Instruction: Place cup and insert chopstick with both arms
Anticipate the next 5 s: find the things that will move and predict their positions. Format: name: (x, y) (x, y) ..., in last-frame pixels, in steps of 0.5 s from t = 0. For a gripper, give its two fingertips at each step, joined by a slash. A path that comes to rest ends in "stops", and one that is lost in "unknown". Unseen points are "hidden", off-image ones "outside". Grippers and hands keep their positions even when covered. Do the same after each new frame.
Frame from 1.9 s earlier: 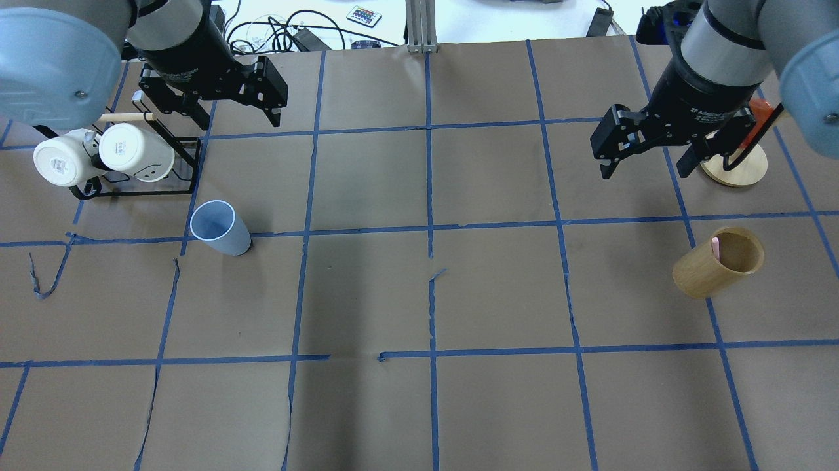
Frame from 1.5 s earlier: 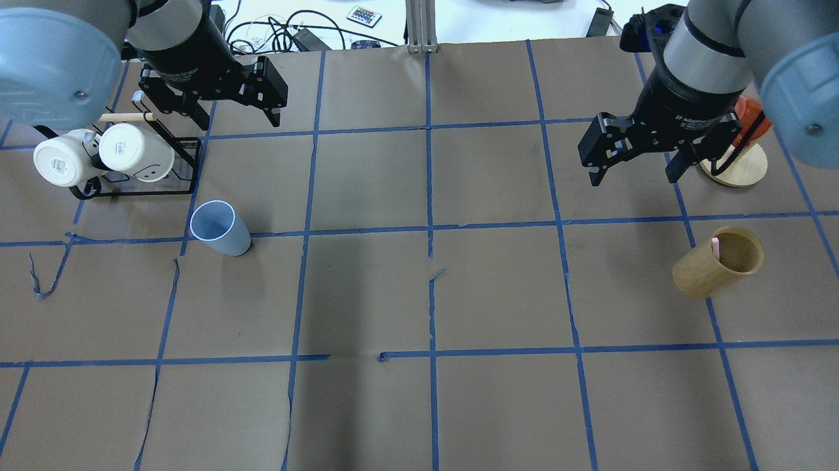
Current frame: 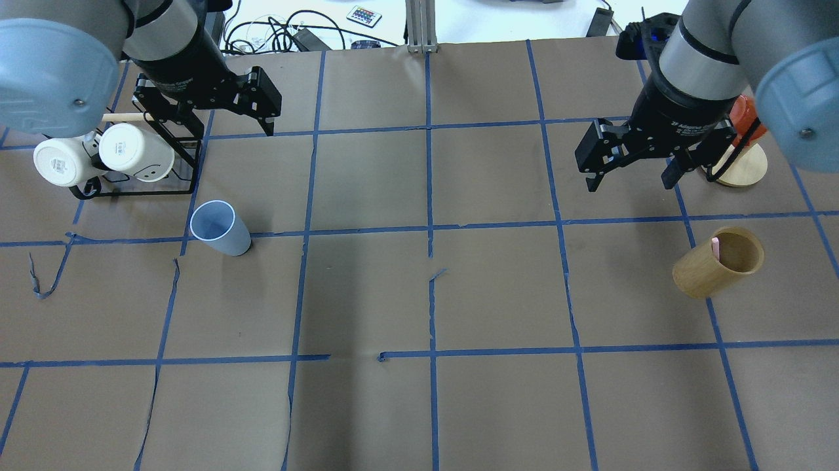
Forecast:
robot's left gripper: (205, 136)/(269, 132) (203, 133)/(267, 128) (201, 131)/(266, 127) (202, 132)/(266, 127) (201, 132)/(266, 128) (162, 149)/(222, 146) (141, 193)/(191, 191) (153, 207)/(200, 204) (163, 224)/(209, 220) (176, 230)/(208, 228) (200, 226)/(203, 226)
robot's right gripper: (593, 184)/(662, 183) (592, 185)/(662, 184) (591, 186)/(661, 184) (591, 185)/(661, 184) (591, 186)/(660, 184) (624, 168)/(694, 178) (701, 158)/(769, 182) (705, 189)/(766, 219) (690, 219)/(745, 249) (697, 237)/(734, 258) (704, 242)/(730, 257)

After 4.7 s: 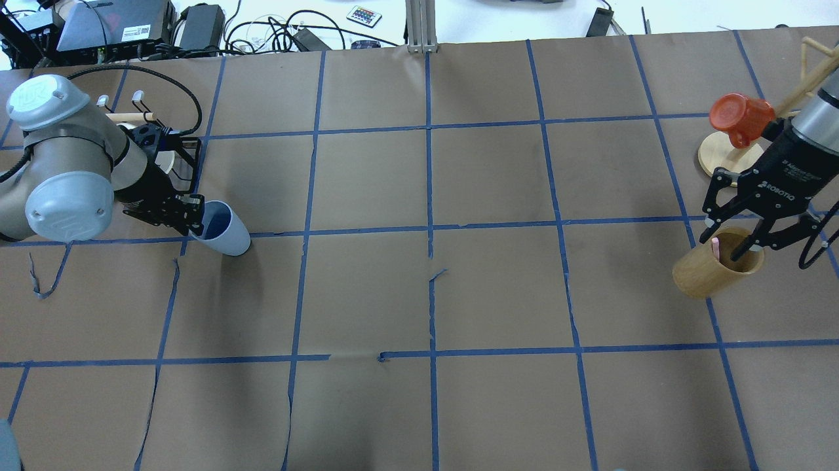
light blue cup: (220, 228) (254, 226) (334, 214) (408, 203) (436, 211) (447, 214) stops
bamboo holder cup: (717, 262) (711, 255) (695, 238) (681, 223) (686, 227) (690, 228) (699, 228) (710, 228) stops
pink chopstick: (716, 256) (712, 252) (704, 243) (696, 234) (707, 230) (717, 231) (728, 234) (740, 235) (751, 223) (733, 185) (644, 137)
robot's left gripper: (183, 231)/(204, 230) (211, 220)/(213, 220) (293, 191)/(296, 190) (383, 205)/(386, 204) (421, 216)/(424, 216) (425, 220)/(434, 219) (400, 189)/(447, 178) (305, 140)/(362, 136) (260, 125)/(317, 126) (253, 118)/(311, 119) (248, 120)/(306, 121)
robot's right gripper: (701, 239)/(731, 256) (705, 243)/(726, 256) (698, 240)/(717, 252) (709, 242)/(715, 246) (726, 230)/(732, 234) (731, 233)/(737, 236) (746, 246)/(752, 249) (754, 241)/(759, 245) (763, 220)/(768, 224) (752, 188)/(758, 192) (647, 122)/(652, 128)

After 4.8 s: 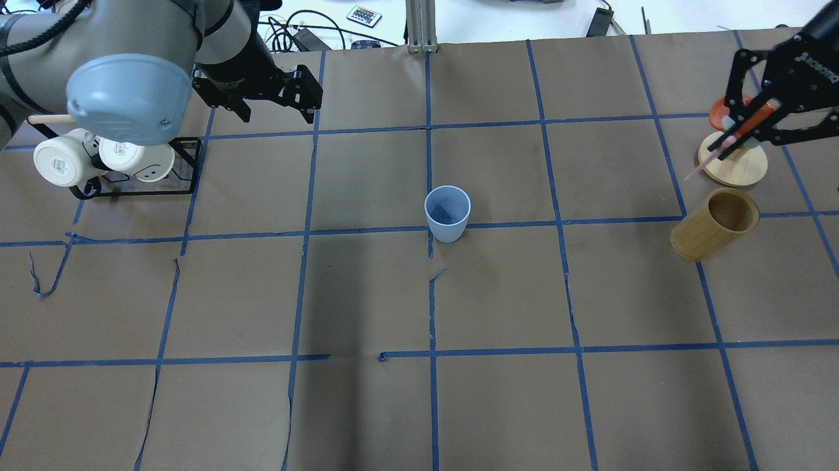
pink chopstick: (711, 158) (564, 116) (515, 131) (467, 146) (452, 157) (450, 148) (451, 154) (451, 166) (434, 195) (424, 211) (423, 212)
robot's right gripper: (708, 152)/(714, 157) (560, 92)/(564, 98) (471, 91)/(474, 97) (452, 133)/(454, 138) (440, 143)/(443, 148) (440, 126)/(442, 131) (441, 131)/(443, 136) (441, 144)/(443, 149) (439, 134)/(448, 156) (471, 92)/(501, 145) (568, 97)/(625, 135)

